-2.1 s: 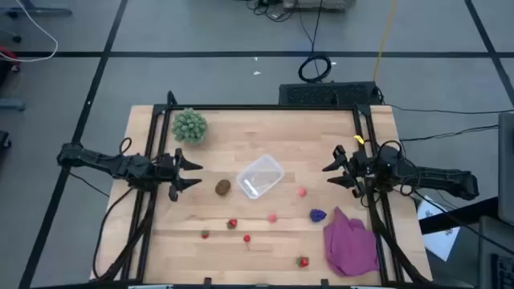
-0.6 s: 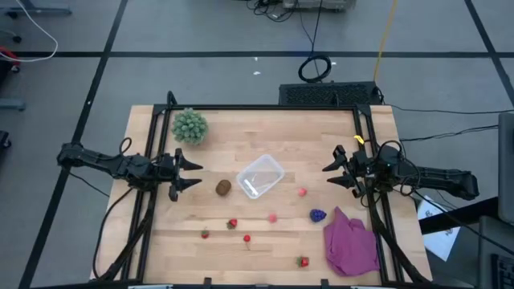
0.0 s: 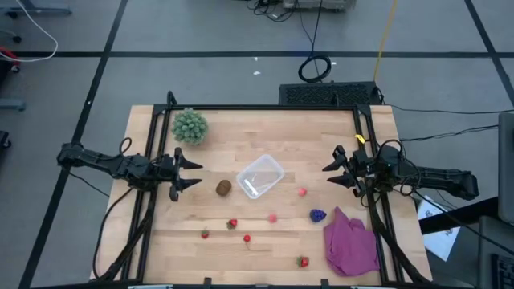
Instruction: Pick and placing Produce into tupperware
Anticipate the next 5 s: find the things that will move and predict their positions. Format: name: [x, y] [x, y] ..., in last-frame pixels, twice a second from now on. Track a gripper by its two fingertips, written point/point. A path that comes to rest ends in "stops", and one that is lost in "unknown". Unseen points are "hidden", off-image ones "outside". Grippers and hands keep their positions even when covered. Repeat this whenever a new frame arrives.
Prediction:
robot's left gripper: [203, 168]/[202, 181] [202, 163]/[202, 176] [194, 154]/[192, 167] [178, 128]/[179, 142] [188, 140]/[194, 152] [201, 166]/[209, 174] [208, 175]/[217, 182] [211, 173]/[221, 180] [211, 176]/[220, 182] [209, 170]/[223, 179] [217, 175]/[231, 185]
robot's right gripper: [327, 179]/[322, 171] [331, 177]/[326, 168] [362, 176]/[355, 164] [351, 154]/[345, 143] [315, 180]/[316, 173] [310, 182]/[310, 174] stops

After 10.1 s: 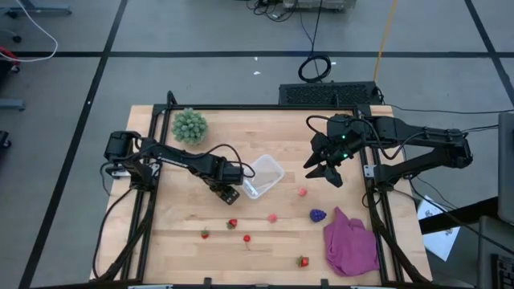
robot's left gripper: [218, 186]/[227, 195] [221, 187]/[228, 195] [222, 181]/[230, 191] [252, 168]/[259, 180] [249, 173]/[254, 183] [246, 173]/[252, 184] [249, 173]/[255, 184] [254, 168]/[261, 182] [225, 157]/[233, 173] [205, 156]/[215, 173] [205, 153]/[215, 171]
robot's right gripper: [306, 176]/[304, 168] [306, 177]/[304, 168] [306, 177]/[304, 168] [301, 174]/[299, 165] [298, 169]/[295, 160] [295, 164]/[293, 154] [295, 163]/[292, 154] [294, 162]/[292, 153] [308, 163]/[305, 153] [309, 169]/[306, 159] [323, 198]/[323, 189]

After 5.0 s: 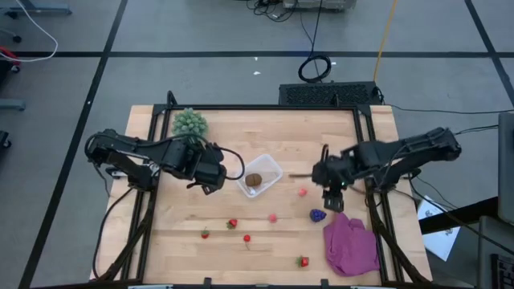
robot's right gripper: [323, 198]/[323, 189] [328, 218]/[328, 209] [321, 216]/[320, 207] [319, 217]/[319, 208] [319, 214]/[319, 206] [318, 215]/[319, 207] [312, 215]/[313, 208] [313, 216]/[315, 206] [317, 220]/[319, 206] [316, 222]/[318, 208] [314, 223]/[316, 210]

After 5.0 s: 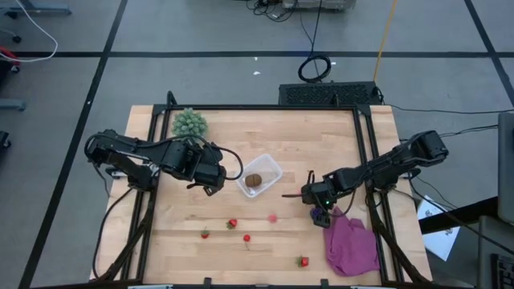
purple grape bunch: [318, 214] [311, 209] [303, 205] [296, 201] [280, 183] [264, 166] [265, 168] [266, 169] stops
robot's left gripper: [205, 156]/[215, 172] [205, 156]/[215, 172] [205, 157]/[216, 173] [210, 156]/[220, 172] [209, 144]/[217, 162] [205, 134]/[213, 151] [204, 131]/[212, 148] [204, 131]/[212, 148] [205, 133]/[212, 150] [207, 166]/[216, 182] [225, 204]/[231, 220]
robot's right gripper: [314, 223]/[316, 210] [315, 221]/[316, 211] [310, 219]/[311, 210] [291, 208]/[290, 200] [274, 179]/[272, 169] [258, 171]/[259, 162] [261, 171]/[262, 162] [260, 173]/[260, 162] [254, 167]/[254, 156] [273, 152]/[274, 139] [283, 157]/[283, 143]

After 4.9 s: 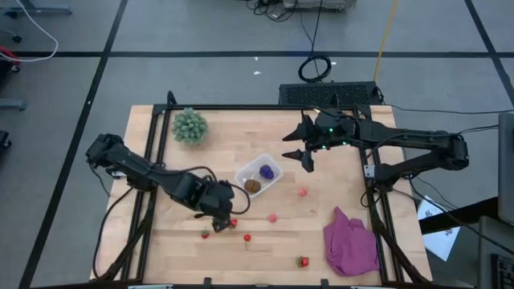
red strawberry: [232, 224] [232, 224] hidden hidden hidden hidden hidden hidden hidden [255, 168] [256, 169]
robot's left gripper: [223, 199]/[229, 215] [223, 208]/[231, 222] [228, 215]/[235, 230] [229, 216]/[236, 230] [230, 216]/[236, 229] [232, 219]/[235, 225] [234, 217]/[237, 224] [238, 195]/[241, 204] [252, 163]/[254, 171] [256, 166]/[258, 174] [256, 168]/[258, 176]
robot's right gripper: [282, 154]/[283, 141] [283, 159]/[283, 145] [282, 158]/[283, 145] [282, 158]/[283, 144] [282, 158]/[283, 144] [282, 158]/[283, 144] [282, 158]/[283, 144] [282, 158]/[283, 144] [282, 152]/[283, 137] [284, 137]/[287, 123] [284, 136]/[287, 122]

